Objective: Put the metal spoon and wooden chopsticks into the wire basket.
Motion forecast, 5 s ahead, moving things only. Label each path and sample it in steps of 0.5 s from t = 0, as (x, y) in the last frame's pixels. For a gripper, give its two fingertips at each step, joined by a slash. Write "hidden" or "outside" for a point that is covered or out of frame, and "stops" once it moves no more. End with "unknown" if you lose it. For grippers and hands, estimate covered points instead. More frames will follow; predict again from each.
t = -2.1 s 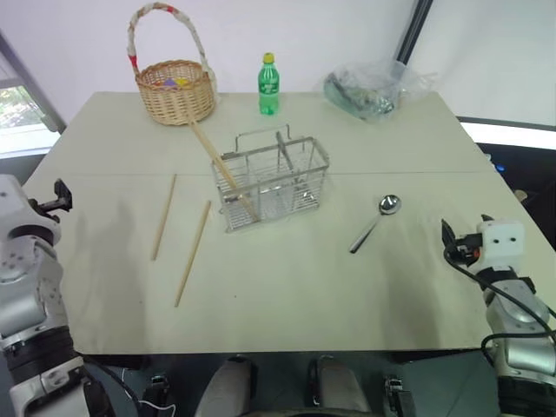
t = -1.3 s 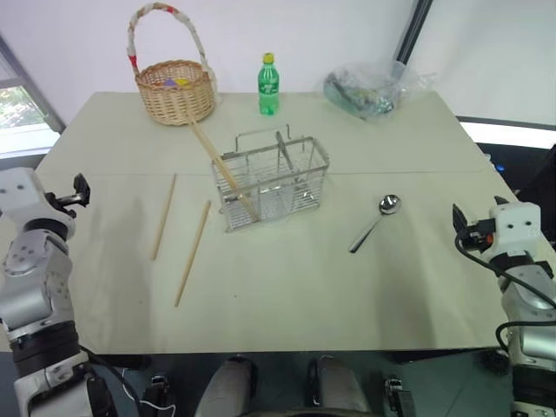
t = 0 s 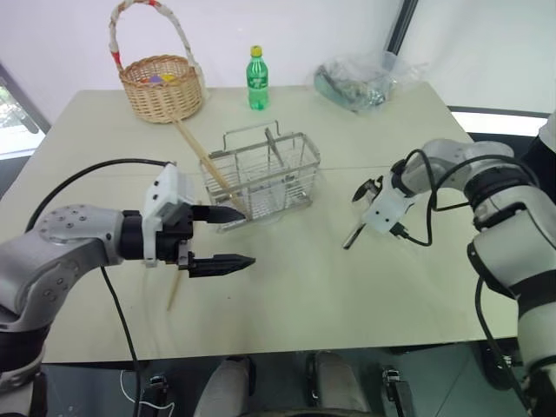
metal spoon: (368, 219) (363, 218) (341, 170) (319, 107) (302, 90) (299, 126) (295, 162) (307, 162) stops
wooden chopstick: (154, 221) (149, 222) (150, 223) (153, 221) (156, 220) (156, 220) (156, 220) (162, 215) (162, 215) (157, 201) (150, 161)
left gripper: (246, 216)/(256, 260) (247, 211)/(261, 255) (236, 188)/(253, 228) (221, 160)/(241, 199) (202, 142)/(225, 175) (145, 130)/(175, 144) (88, 118)/(125, 114) (149, 169)/(179, 170) (158, 186)/(183, 187) (156, 175)/(170, 175) (151, 162)/(157, 162)
right gripper: (352, 201)/(368, 224) (362, 211)/(371, 218) (340, 169)/(344, 173) (313, 114)/(315, 119) (301, 111)/(303, 117) (332, 152)/(330, 173) (362, 193)/(357, 228) (354, 208)/(345, 243) (361, 209)/(349, 243) (366, 211)/(354, 244) (369, 211)/(358, 245)

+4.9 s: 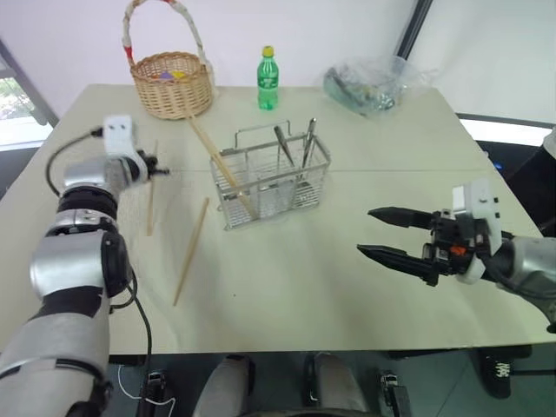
wooden chopstick: (152, 188) (143, 54) (224, 85) (245, 156) (252, 156) (256, 155) (255, 155) (257, 155) (257, 155) (260, 155) (262, 155)
wooden chopstick: (192, 252) (194, 251) (194, 251) (194, 251) (192, 252) (194, 251) (194, 251) (196, 251) (184, 244) (122, 157) (130, 67)
left gripper: (151, 162)/(157, 162) outside (220, 54)/(226, 53) (222, 89)/(255, 85) (148, 0)/(184, 0) (146, 166)/(170, 174) (198, 212)/(215, 222) (205, 209)/(214, 215) (194, 207)/(200, 209) (106, 114)/(113, 117) (91, 8)/(97, 10)
right gripper: (367, 213)/(356, 247) (376, 203)/(363, 236) (379, 202)/(363, 231) (386, 198)/(368, 225) (377, 193)/(361, 220) (369, 197)/(354, 223) (360, 210)/(347, 237) (367, 224)/(354, 255) (363, 225)/(351, 258) (367, 197)/(354, 231) (373, 180)/(359, 212)

